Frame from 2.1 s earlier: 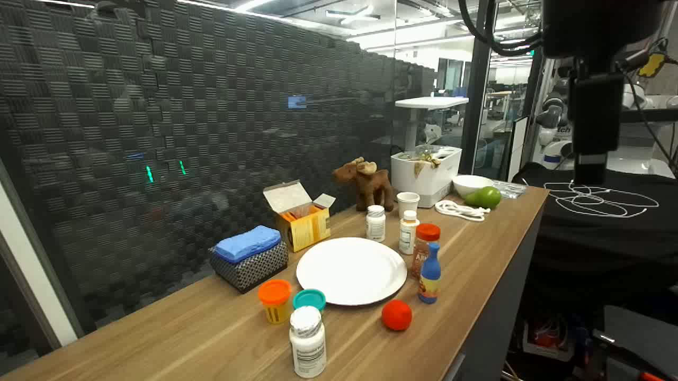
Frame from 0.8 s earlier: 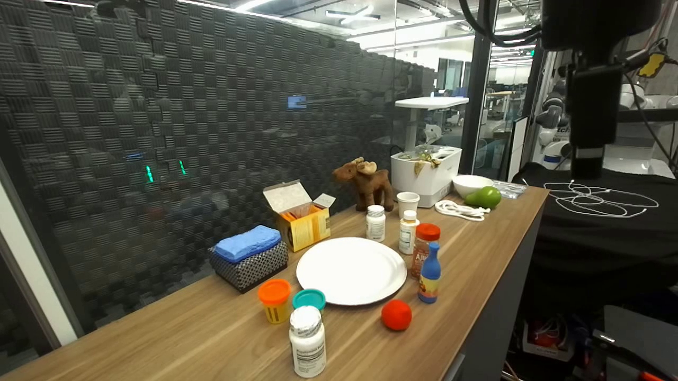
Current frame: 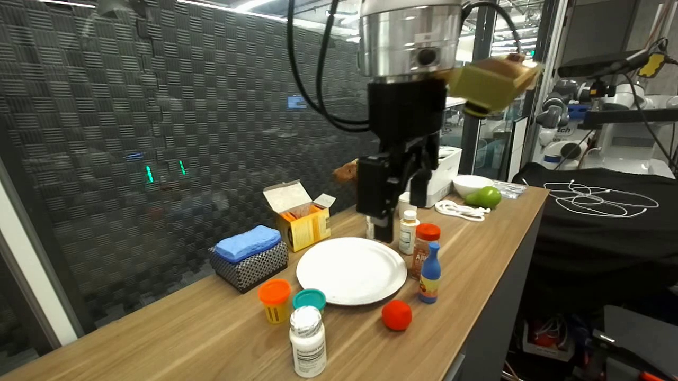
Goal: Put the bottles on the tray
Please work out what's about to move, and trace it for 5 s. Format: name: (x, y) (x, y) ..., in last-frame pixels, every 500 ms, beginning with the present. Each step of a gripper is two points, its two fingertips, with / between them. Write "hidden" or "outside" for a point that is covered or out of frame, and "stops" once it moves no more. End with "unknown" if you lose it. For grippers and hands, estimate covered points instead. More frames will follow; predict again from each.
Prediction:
yellow tub with orange lid: (275, 301) (275, 301) (275, 301) (275, 301) (275, 301) (275, 301) (275, 300) (273, 285) (283, 257) (309, 246) (323, 251)
gripper: (413, 206)/(382, 238) (335, 240)/(289, 271) (301, 258)/(258, 296) (287, 264)/(246, 302) (290, 268)/(251, 305) (293, 273)/(254, 310) (287, 284)/(262, 307) (282, 278)/(260, 297) (294, 236)/(274, 251) (320, 233)/(301, 246) (336, 240)/(316, 252)

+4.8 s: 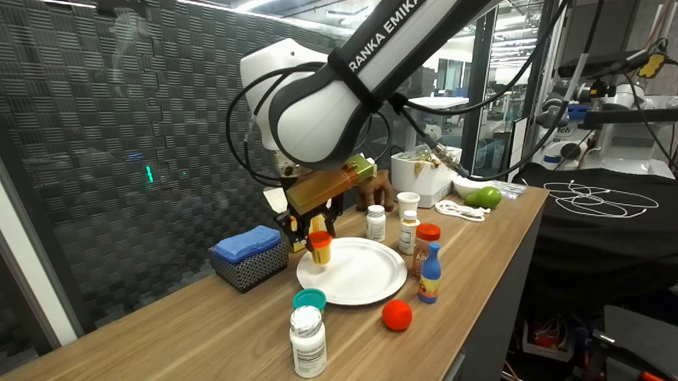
play-doh tub with teal lid: (309, 310) (309, 310) (309, 310) (309, 310) (309, 310) (309, 310) (309, 310) (308, 305) (304, 282) (307, 270) (316, 268)
gripper: (330, 236)/(311, 248) (340, 246)/(319, 255) (341, 243)/(312, 255) (339, 249)/(290, 269) (344, 275)/(288, 286) (338, 284)/(283, 291) (338, 301)/(282, 304) (324, 304)/(290, 305) (315, 284)/(283, 284) (328, 261)/(300, 258) (331, 268)/(305, 266)

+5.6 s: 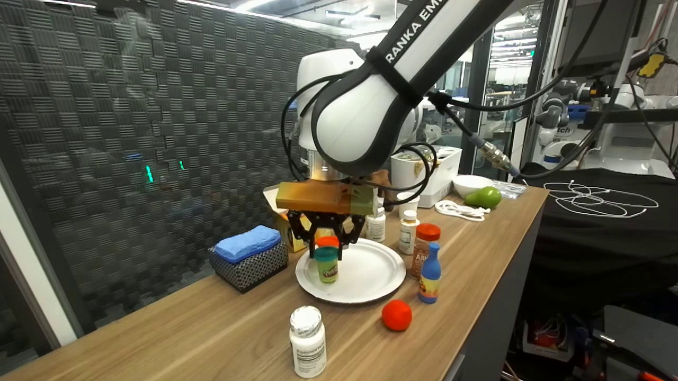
white pill bottle with printed cap: (308, 342) (308, 342) (308, 342) (308, 342) (308, 342) (308, 342) (308, 342) (308, 342) (306, 336) (305, 299) (324, 242)
gripper: (339, 258)/(314, 256) (334, 261)/(309, 258) (332, 266)/(307, 265) (336, 265)/(299, 265) (325, 249)/(269, 252) (330, 291)/(256, 310) (337, 307)/(269, 338) (329, 302)/(267, 332) (314, 314)/(280, 330) (306, 277)/(278, 287) (336, 213)/(310, 218)

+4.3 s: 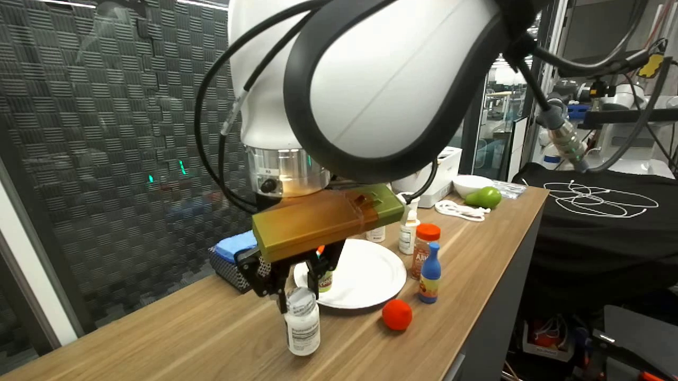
white pill bottle with printed cap: (302, 322) (311, 253) (354, 230) (375, 249) (367, 252) (363, 249) (358, 246) (353, 243) stops
gripper: (310, 295)/(283, 306) (319, 229)/(292, 236) (364, 211)/(341, 215) (385, 235)/(366, 239) (376, 237)/(356, 240) (374, 233)/(354, 234) (369, 233)/(350, 233) (364, 230)/(345, 229) (360, 234)/(342, 232) (371, 231)/(337, 229) (388, 211)/(351, 209)

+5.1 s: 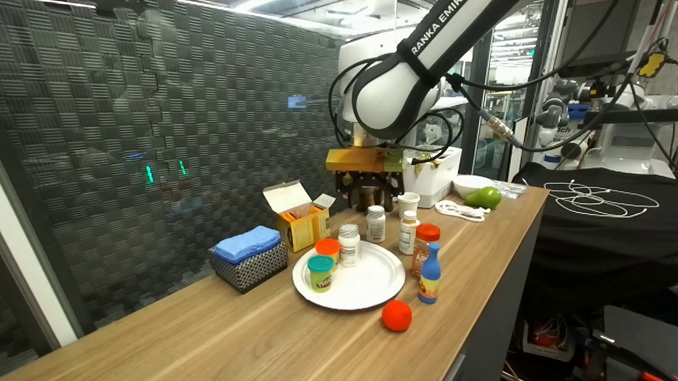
white pill bottle: (376, 223) (376, 223) (376, 223) (376, 223) (374, 222) (362, 213) (371, 223) (377, 240) (375, 243) (374, 246) (374, 250)
gripper: (390, 209)/(354, 207) (395, 206)/(359, 204) (395, 207)/(360, 204) (388, 216)/(364, 214) (383, 217)/(366, 215) (371, 206)/(352, 205) (382, 214)/(362, 214) (390, 232)/(369, 232) (387, 236)/(367, 236) (381, 241)/(360, 242) (385, 242)/(366, 245)

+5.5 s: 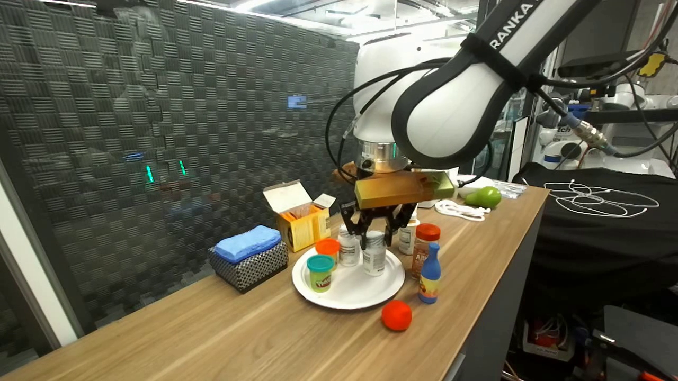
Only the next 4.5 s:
slim bottle with white cap: (408, 233) (408, 233) (408, 233) (408, 233) (408, 233) (408, 233) (408, 231) (408, 215) (408, 200) (402, 175)
gripper: (386, 244)/(364, 248) (400, 228)/(359, 237) (418, 190)/(376, 200) (429, 197)/(389, 206) (431, 213)/(392, 220) (435, 210)/(396, 212) (422, 218)/(403, 218) (418, 219)/(405, 219) (416, 191)/(403, 194) (396, 139)/(381, 144)

